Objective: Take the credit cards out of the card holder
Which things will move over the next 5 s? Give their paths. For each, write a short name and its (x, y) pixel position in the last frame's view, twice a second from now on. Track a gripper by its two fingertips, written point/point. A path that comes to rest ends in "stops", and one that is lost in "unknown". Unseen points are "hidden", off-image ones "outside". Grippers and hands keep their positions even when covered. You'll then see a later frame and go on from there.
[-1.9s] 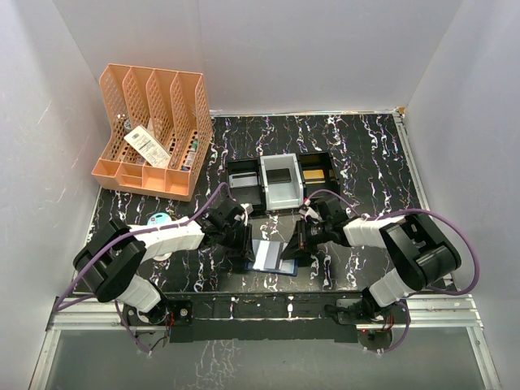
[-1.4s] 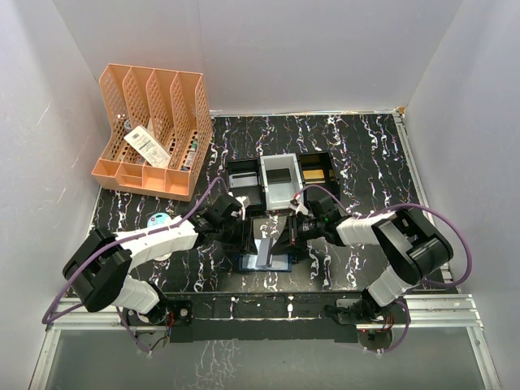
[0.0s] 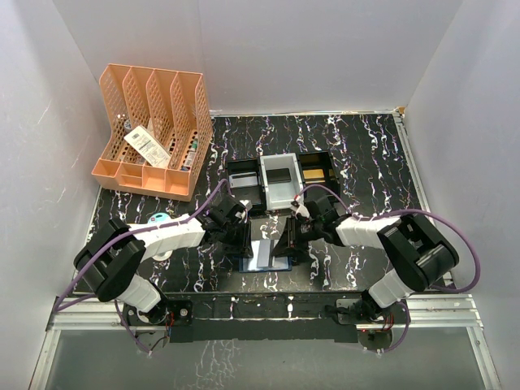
grey card with black stripe: (266, 253) (264, 253) (259, 253) (258, 254) (258, 256) (259, 255) (259, 256) (259, 256) (260, 256) (275, 249) (286, 223)
robot's left gripper: (248, 256)/(252, 256) (248, 256)/(252, 256) (243, 249)/(250, 249) (255, 244)/(262, 244) (248, 258)/(252, 257) (247, 258)/(251, 258) (247, 258)/(251, 258) (247, 258)/(250, 258) (246, 258)/(250, 258) (240, 254)/(247, 254) (261, 247)/(269, 247)
robot's right gripper: (272, 253)/(273, 254) (272, 252)/(273, 253) (267, 254)/(267, 254) (261, 256)/(262, 256) (264, 257)/(265, 258) (264, 252)/(267, 254) (258, 253)/(261, 255) (260, 253)/(261, 254) (261, 254)/(262, 255) (276, 245)/(277, 246) (287, 222)/(288, 222)

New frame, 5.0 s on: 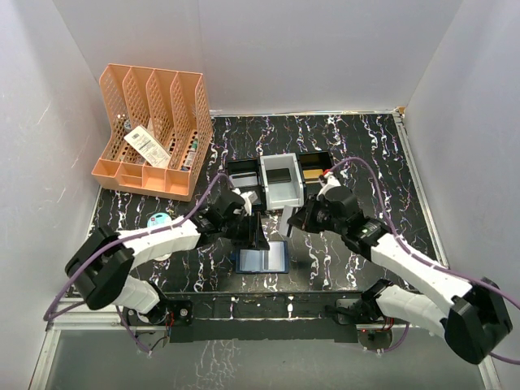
grey card with black stripe: (287, 221) (291, 205) (278, 188) (256, 172) hidden hidden hidden hidden hidden hidden (245, 180)
robot's left gripper: (260, 249)/(269, 248) (243, 257)/(253, 256) (218, 229)/(243, 226) (174, 215)/(202, 207) (172, 220)/(200, 214) (171, 219)/(199, 214) (170, 220)/(199, 214) (171, 220)/(200, 214) (172, 220)/(201, 215) (173, 220)/(201, 215) (176, 216)/(204, 212)
robot's right gripper: (288, 220)/(289, 221) (294, 206)/(295, 206) (280, 187)/(282, 187) (252, 177)/(253, 176) (247, 179)/(248, 177) (246, 174)/(246, 173) (246, 176)/(247, 172) (247, 181)/(249, 173) (248, 183)/(250, 173) (242, 181)/(246, 168) (242, 169)/(253, 157)

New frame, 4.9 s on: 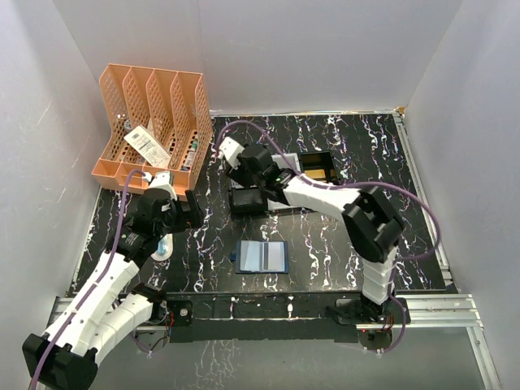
white card with black stripe: (274, 257) (274, 257) (274, 257) (274, 257) (268, 257) (264, 257) (263, 257) (262, 257) stops
robot's left gripper: (175, 217)/(203, 213) (201, 219)/(223, 218) (237, 232)/(251, 230) (256, 249)/(266, 248) (257, 257)/(263, 256) (247, 259)/(254, 257) (245, 258)/(252, 255) (240, 258)/(249, 254) (241, 256)/(250, 252) (247, 253)/(253, 250) (247, 260)/(251, 257)
robot's right gripper: (240, 173)/(250, 160) (272, 175)/(287, 173) (281, 226)/(291, 228) (274, 247)/(279, 250) (270, 253)/(276, 256) (271, 250)/(279, 254) (267, 226)/(289, 238) (265, 245)/(278, 252) (262, 249)/(268, 251) stops

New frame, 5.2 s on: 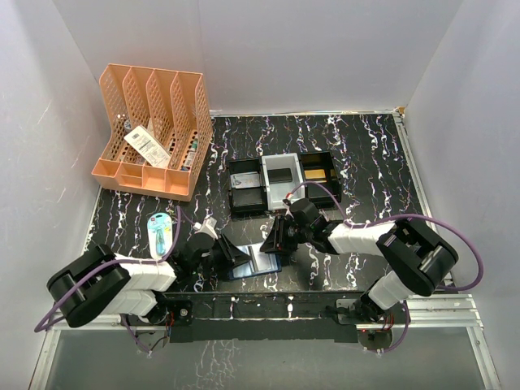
white card with black stripe: (259, 258) (258, 258) (250, 257) (250, 257) (250, 256) (251, 254) (247, 248) (252, 240) (255, 234) (257, 228) (259, 225)
robot's left gripper: (247, 260)/(250, 257) (250, 259)/(251, 259) (242, 257)/(243, 256) (243, 257)/(243, 257) (245, 259)/(248, 258) (249, 257)/(250, 257) (242, 252)/(243, 252) (247, 241)/(248, 241) (248, 237)/(248, 237) (252, 232)/(252, 231) (254, 230)/(254, 229)
robot's right gripper: (261, 250)/(266, 252) (261, 251)/(265, 253) (260, 251)/(265, 252) (253, 246)/(259, 246) (255, 258)/(261, 259) (257, 257)/(262, 258) (260, 238)/(272, 239) (270, 230)/(282, 232) (279, 222)/(283, 227) (266, 224)/(267, 227) (259, 226)/(260, 228)

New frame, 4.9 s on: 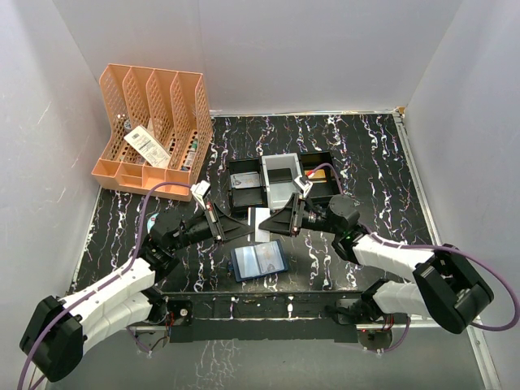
white card with black stripe: (259, 224) (259, 226) (263, 218) (272, 183) (265, 179) (247, 178) hidden hidden hidden hidden hidden
robot's left gripper: (254, 229)/(254, 229) (254, 231)/(254, 231) (248, 236)/(253, 233) (216, 231)/(239, 224) (175, 206)/(202, 199) (164, 215)/(193, 210) stops
robot's right gripper: (259, 225)/(259, 227) (260, 227)/(260, 227) (262, 225)/(262, 226) (273, 185)/(274, 185) (267, 182)/(269, 181) (241, 178)/(242, 176) (248, 176)/(249, 175) (248, 174)/(248, 172) (247, 180)/(248, 175) (244, 183)/(247, 174) (242, 186)/(243, 184)

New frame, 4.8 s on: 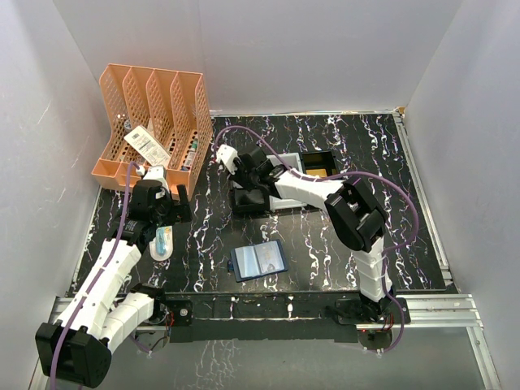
robot's left gripper: (160, 214)/(189, 209) (160, 214)/(189, 209) (160, 214)/(189, 209) (160, 214)/(189, 209) (161, 214)/(190, 209) (181, 212)/(206, 208) (240, 245)/(258, 245) (244, 260)/(257, 259) (240, 266)/(248, 264) stops
robot's right gripper: (239, 181)/(241, 178) (245, 187)/(246, 186) (247, 189)/(248, 188) (247, 185)/(249, 183) (244, 183)/(250, 178) (252, 192)/(278, 187) (266, 234)/(279, 236) (269, 246)/(277, 247) (269, 255)/(276, 256) (266, 257)/(270, 257) (262, 257)/(266, 258)

